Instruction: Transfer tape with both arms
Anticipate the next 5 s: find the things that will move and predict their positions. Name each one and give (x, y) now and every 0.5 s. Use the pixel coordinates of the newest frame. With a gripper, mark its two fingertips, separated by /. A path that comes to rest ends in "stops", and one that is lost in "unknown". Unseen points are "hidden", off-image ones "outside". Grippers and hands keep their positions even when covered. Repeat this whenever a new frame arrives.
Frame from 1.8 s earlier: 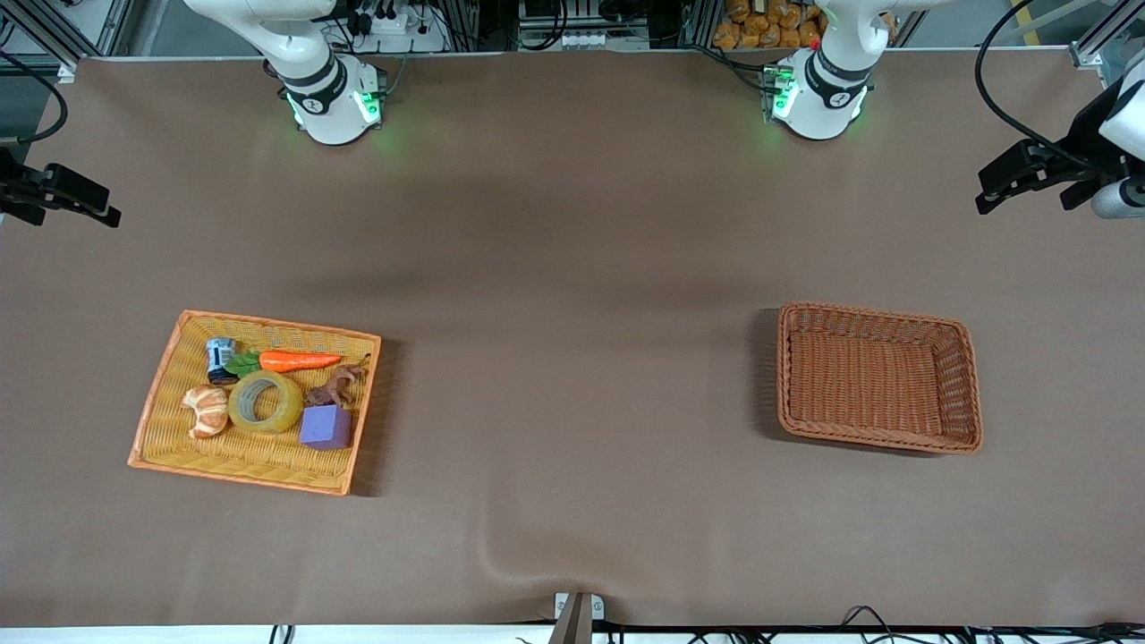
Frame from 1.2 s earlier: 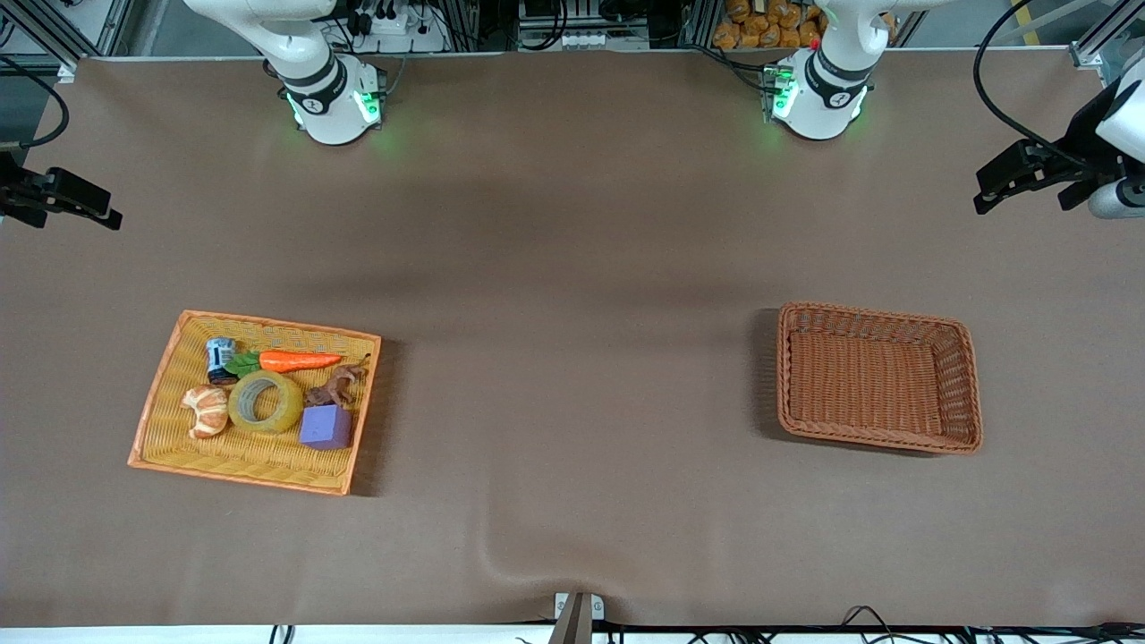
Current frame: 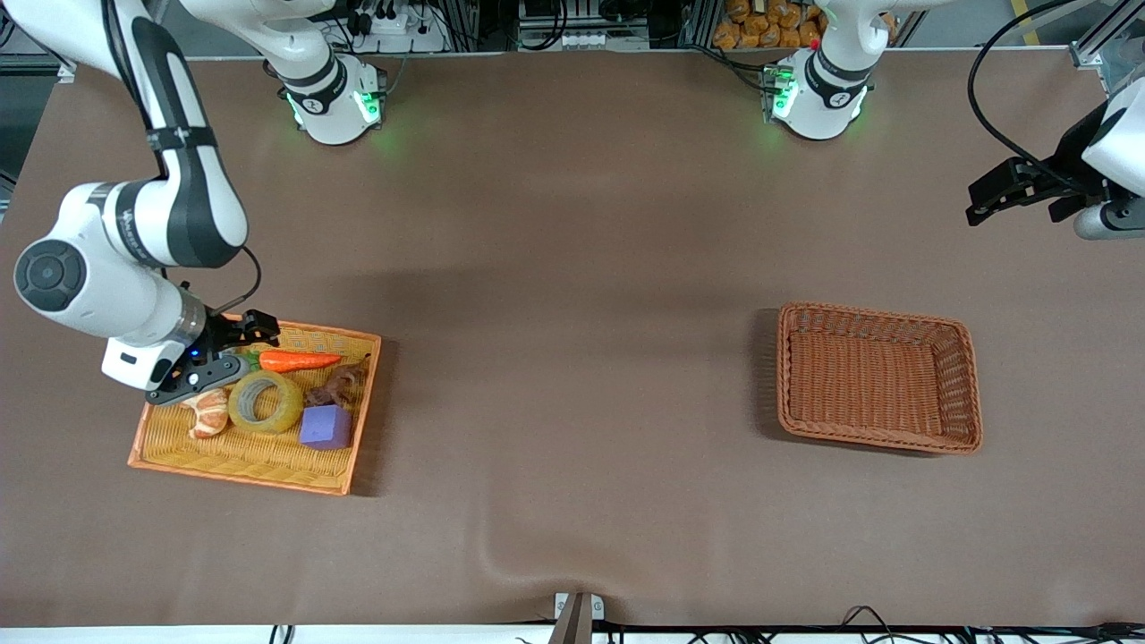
yellow tape roll: (267, 402) (267, 402) (267, 402) (267, 402) (267, 401) (372, 377) (525, 349) (582, 342) (596, 342) (611, 342) (612, 342)
robot's left gripper: (972, 220)/(1048, 215) (973, 220)/(1048, 215) (974, 219)/(1051, 215) (989, 218)/(1067, 212) (988, 216)/(1066, 209) (990, 216)/(1068, 209) (988, 215)/(1066, 209) (978, 224)/(1054, 219) (933, 259)/(1004, 256) (800, 311)/(861, 303) (692, 327)/(745, 317)
robot's right gripper: (220, 362)/(272, 341) (233, 392)/(283, 370) (248, 403)/(292, 380) (276, 397)/(292, 388) (268, 388)/(278, 381) (390, 352)/(402, 346) (561, 332)/(573, 329) (619, 331)/(630, 329) (621, 334)/(644, 331) (507, 333)/(562, 337) (335, 342)/(394, 350)

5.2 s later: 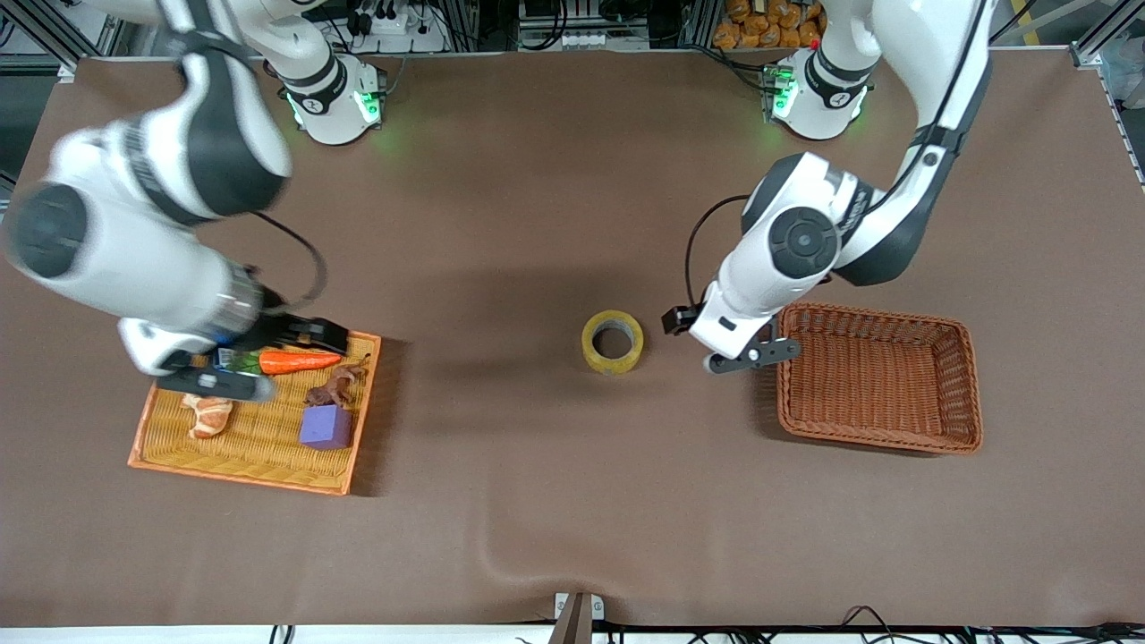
yellow tape roll: (612, 342) (612, 342) (612, 343) (613, 345) (669, 362) (853, 379) stops
robot's left gripper: (675, 331)/(727, 320) (624, 347)/(670, 339) (615, 344)/(659, 336) (628, 341)/(645, 338) (688, 360)/(699, 358) (881, 375)/(893, 374) (873, 373)/(884, 372) (916, 397)/(962, 389) (994, 335)/(1062, 324) (1014, 246)/(1094, 233) (1020, 204)/(1099, 195)
robot's right gripper: (282, 341)/(341, 347) (119, 299)/(187, 295) (89, 269)/(150, 268) (56, 264)/(126, 259) (33, 261)/(109, 258) (42, 258)/(116, 254) (44, 256)/(118, 252) (52, 258)/(121, 256) (49, 258)/(118, 256) stops

